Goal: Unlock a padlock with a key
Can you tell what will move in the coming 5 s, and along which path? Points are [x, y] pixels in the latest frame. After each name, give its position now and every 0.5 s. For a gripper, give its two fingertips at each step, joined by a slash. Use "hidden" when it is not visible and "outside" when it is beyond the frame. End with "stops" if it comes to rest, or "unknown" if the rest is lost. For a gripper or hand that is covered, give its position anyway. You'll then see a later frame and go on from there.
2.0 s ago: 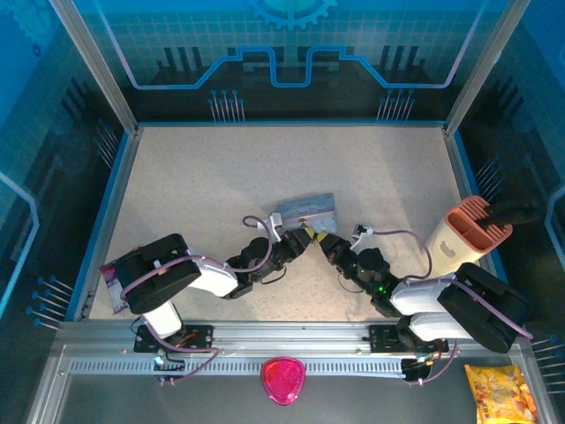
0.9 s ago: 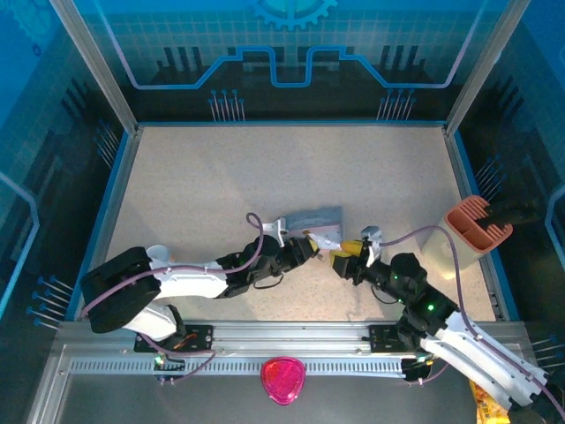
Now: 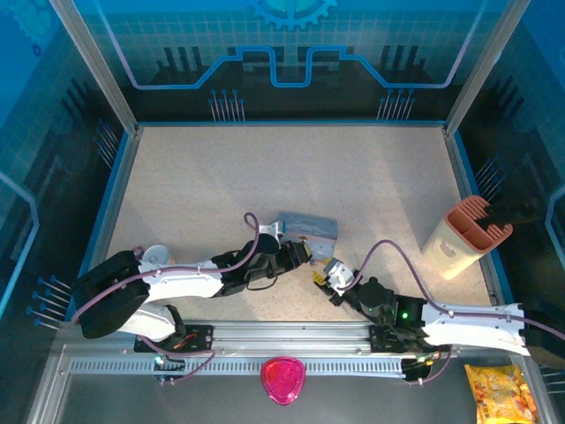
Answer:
small black padlock: [307, 250] [307, 250] [307, 250] [307, 254] [307, 259] [308, 263] [313, 266] [316, 265] [317, 264] [316, 262] [316, 259]
robot's left gripper: [304, 248]/[306, 247] [305, 249]/[307, 248] [305, 249]/[307, 248] [306, 249]/[308, 248] [305, 253]/[307, 252] [291, 253]/[302, 249] [266, 231]/[282, 225] [276, 226]/[293, 224] stops
robot's right gripper: [315, 270]/[323, 261] [311, 269]/[319, 260] [309, 264]/[315, 258] [310, 260]/[313, 258] [309, 266]/[310, 266] [309, 272]/[310, 272] [314, 275]/[315, 275] [316, 268]/[326, 267] [318, 262]/[329, 262] [311, 262]/[324, 262] [311, 258]/[320, 258]

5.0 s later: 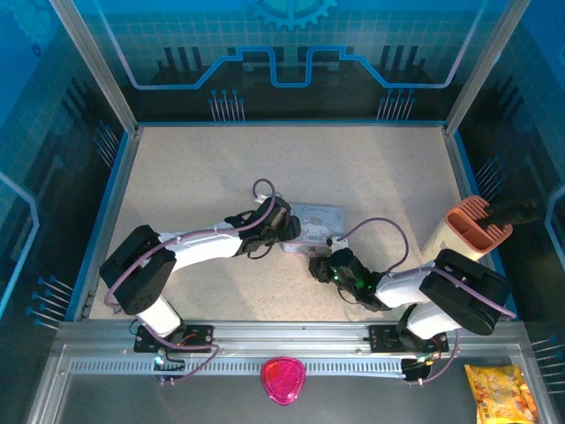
small black padlock: [316, 259] [318, 255] [318, 252] [319, 247] [322, 242] [334, 238] [345, 233] [344, 265] [344, 281] stops
robot's left gripper: [276, 226]/[292, 223] [277, 225]/[292, 223] [276, 228]/[290, 224] [276, 229]/[290, 225] [277, 230]/[290, 227] [274, 231]/[290, 227] [250, 229]/[269, 229] [216, 235]/[238, 237] [211, 242]/[234, 244] [210, 242]/[232, 243] [200, 241]/[227, 240]
robot's right gripper: [312, 258]/[320, 258] [312, 258]/[315, 259] [316, 251]/[318, 252] [318, 245]/[320, 247] [322, 240]/[324, 242] [329, 237]/[331, 239] [342, 234]/[345, 235] [338, 265]/[342, 265] [339, 276]/[342, 276] [340, 278]/[347, 278] [340, 269]/[355, 268]

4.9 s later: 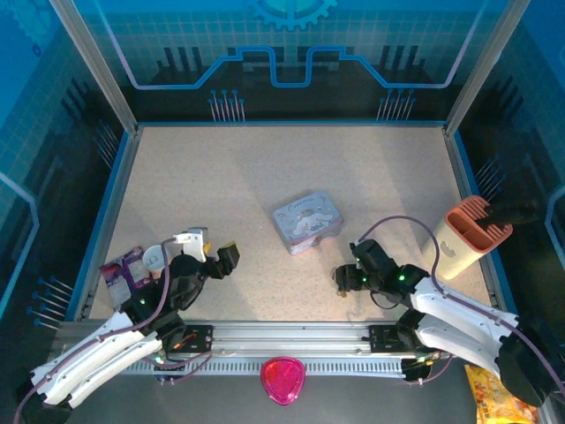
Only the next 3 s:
robot's left gripper: [204, 240]/[229, 241] [179, 232]/[213, 226] [167, 209]/[200, 203] [177, 203]/[208, 201] [173, 198]/[204, 194] stops
robot's right gripper: [340, 273]/[354, 273] [342, 240]/[365, 234] [361, 214]/[392, 206] [367, 205]/[398, 200] [361, 206]/[391, 201] [368, 195]/[399, 194] [368, 196]/[398, 195]

